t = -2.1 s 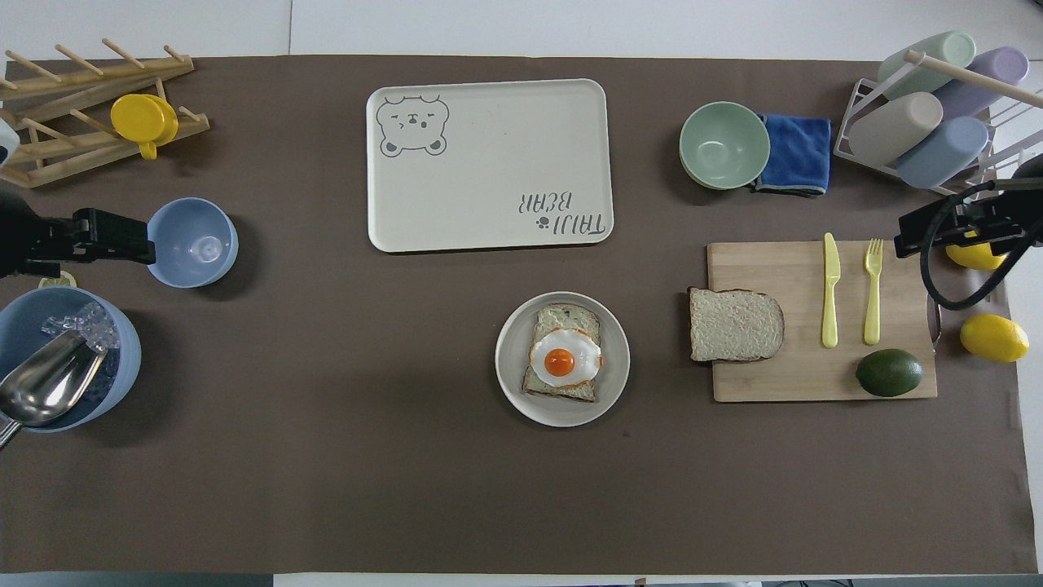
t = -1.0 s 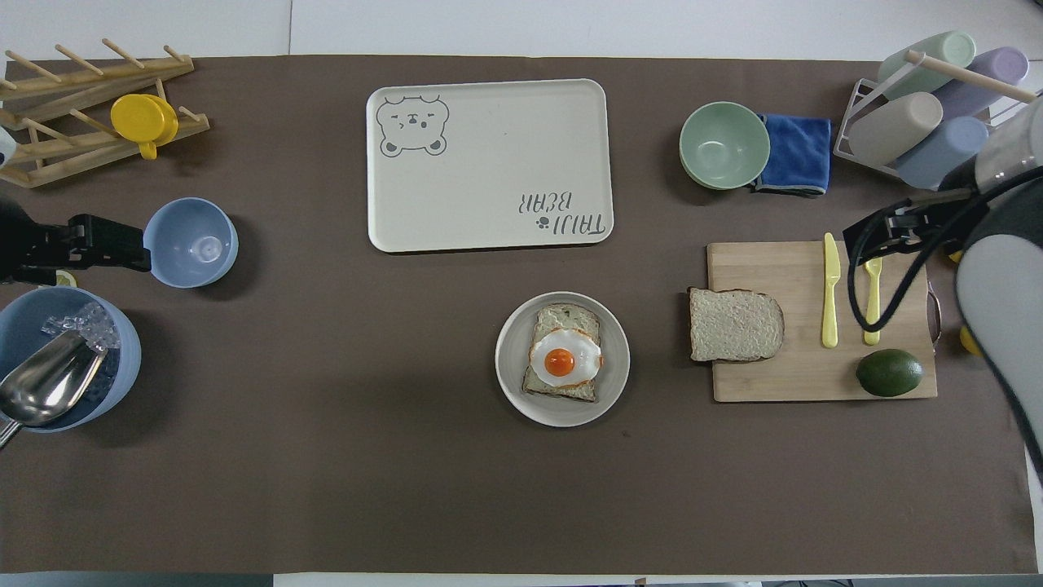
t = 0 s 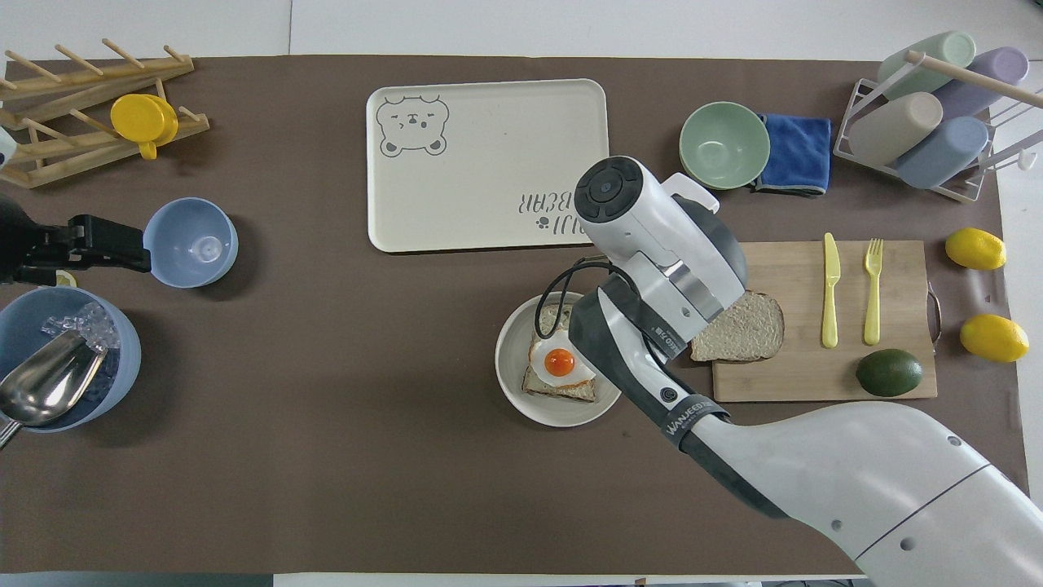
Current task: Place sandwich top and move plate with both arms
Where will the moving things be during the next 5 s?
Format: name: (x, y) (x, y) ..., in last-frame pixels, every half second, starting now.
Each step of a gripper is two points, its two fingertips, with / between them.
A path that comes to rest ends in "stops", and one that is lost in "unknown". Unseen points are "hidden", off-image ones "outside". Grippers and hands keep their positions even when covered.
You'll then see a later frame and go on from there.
plain bread slice: (735, 324) (735, 324) (735, 324) (735, 324) (687, 323) (587, 340) (572, 351) stops
robot's left gripper: (141, 259)/(50, 273) (141, 259)/(50, 274) (141, 259)/(50, 274) (141, 259)/(50, 274) (141, 260)/(50, 274) (140, 262)/(50, 276) (127, 266)/(37, 283) (130, 271)/(41, 288) (137, 279)/(49, 296) (190, 280)/(115, 298) (354, 310)/(287, 323)
robot's right gripper: (704, 279)/(644, 283) (715, 300)/(657, 304) (727, 314)/(670, 319) (716, 320)/(695, 323) (674, 316)/(668, 316) (570, 346)/(564, 347) (557, 351)/(552, 353) (546, 353)/(541, 354) (554, 354)/(515, 360) (622, 284)/(554, 279) (858, 239)/(775, 235)

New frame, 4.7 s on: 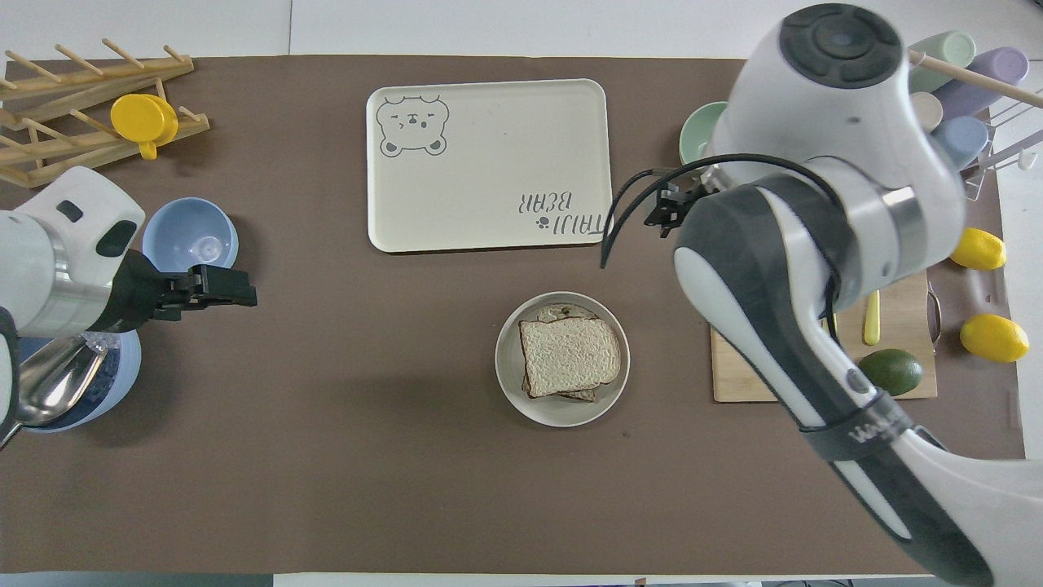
plain bread slice: (570, 355) (570, 355) (570, 355) (570, 355) (571, 356) (572, 352) (569, 333) (538, 292) (501, 219) (485, 161) (481, 156)
round white plate: (562, 359) (562, 359) (562, 359) (562, 359) (562, 359) (561, 357) (558, 343) (529, 305) (496, 238) (483, 180) (481, 174)
bread slice with egg topping: (562, 354) (562, 354) (562, 354) (562, 354) (562, 354) (562, 352) (559, 338) (531, 301) (498, 235) (485, 179) (483, 172)
robot's left gripper: (248, 293)/(177, 307) (420, 326)/(357, 338) (497, 325)/(444, 336) (500, 321)/(453, 331) (517, 334)/(469, 342) (504, 344)/(488, 346) (503, 353)/(500, 353) (465, 313)/(462, 314) (421, 248)/(419, 249) (427, 199)/(425, 201) (428, 197)/(426, 199)
robot's right gripper: (730, 239)/(657, 233) (958, 257)/(873, 247) (1020, 253)/(936, 241) (1037, 243)/(950, 243) (1038, 235)/(950, 234) stops

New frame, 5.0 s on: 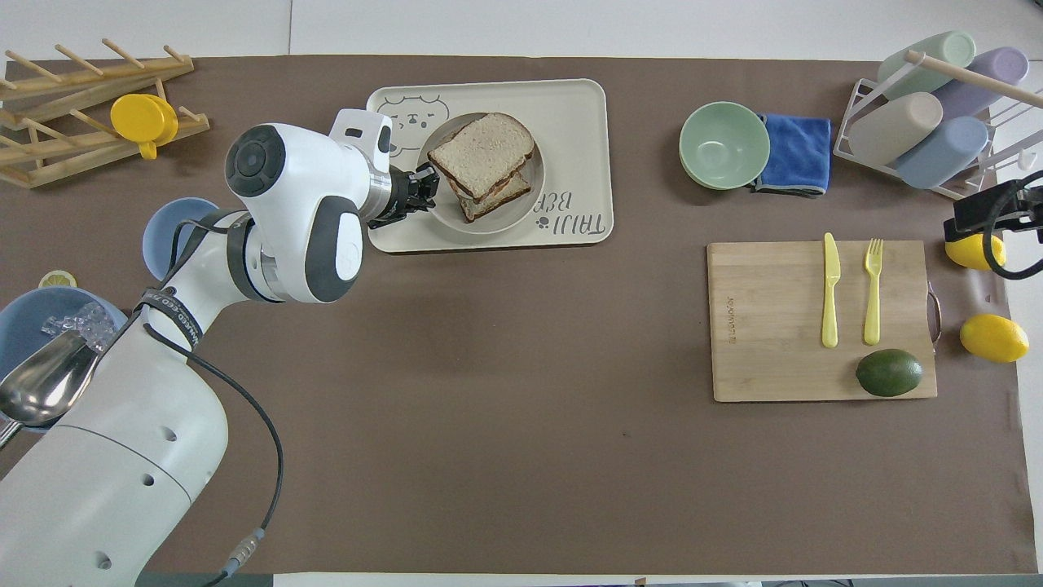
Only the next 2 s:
robot's left gripper: (429, 198)/(426, 200) (415, 180)/(380, 204) (302, 155)/(245, 189) (180, 212)/(104, 232) (163, 273)/(76, 282)

